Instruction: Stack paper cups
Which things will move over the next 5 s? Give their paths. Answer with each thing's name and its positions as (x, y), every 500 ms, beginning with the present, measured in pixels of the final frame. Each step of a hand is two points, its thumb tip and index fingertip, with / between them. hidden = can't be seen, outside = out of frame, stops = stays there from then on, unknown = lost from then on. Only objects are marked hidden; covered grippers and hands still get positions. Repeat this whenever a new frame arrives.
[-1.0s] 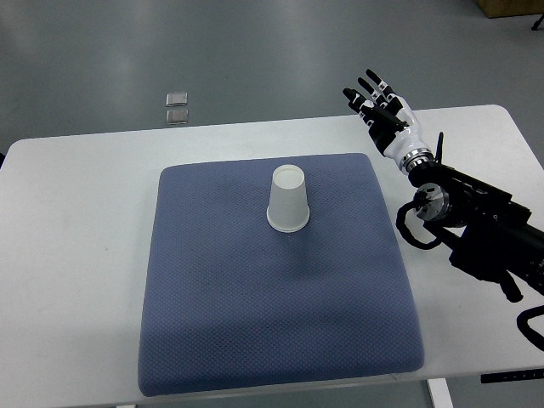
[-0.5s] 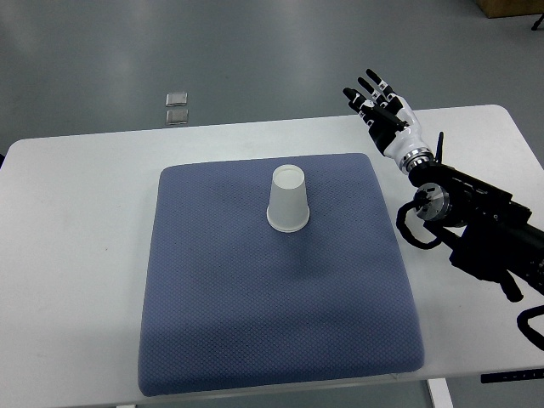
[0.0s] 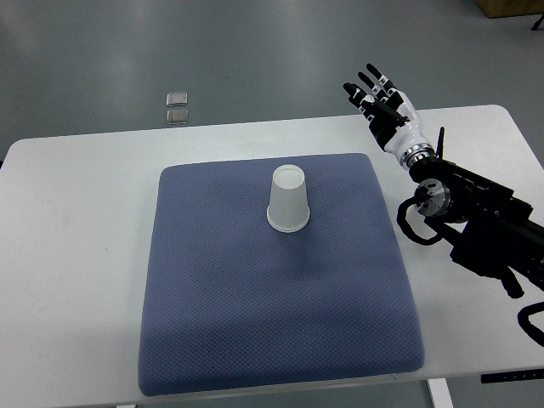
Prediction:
white paper cup: hidden (428, 212) (428, 212) (428, 212) (428, 212) (428, 212) (428, 212) (429, 213) (429, 212) (427, 198) (391, 156)
right robot hand: (345, 86)/(368, 65) (334, 77)/(357, 44) (367, 157)/(356, 109) (416, 180)/(375, 138) (444, 200)/(391, 167) (449, 212)/(398, 179) (449, 219)/(401, 185) (443, 222)/(405, 195) (435, 221)/(408, 203) (432, 207)/(408, 192) (397, 164)/(372, 152)

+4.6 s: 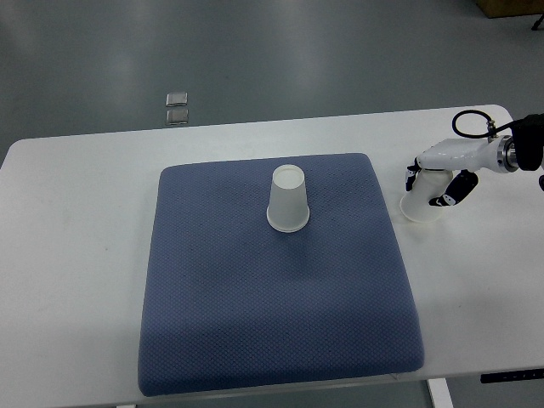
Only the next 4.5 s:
white paper cup: (426, 194) (377, 140) (332, 127) (290, 156) (290, 158) (294, 166) (289, 190) (288, 195) stops
right robot hand: (431, 202)/(408, 189) (383, 148)/(357, 136) (337, 134)/(309, 126) (296, 164)/(266, 158) (296, 166)/(268, 160) (300, 173)/(272, 166) (302, 181)/(248, 158) (300, 171)/(246, 141) (316, 118)/(294, 69) (325, 88)/(321, 31)

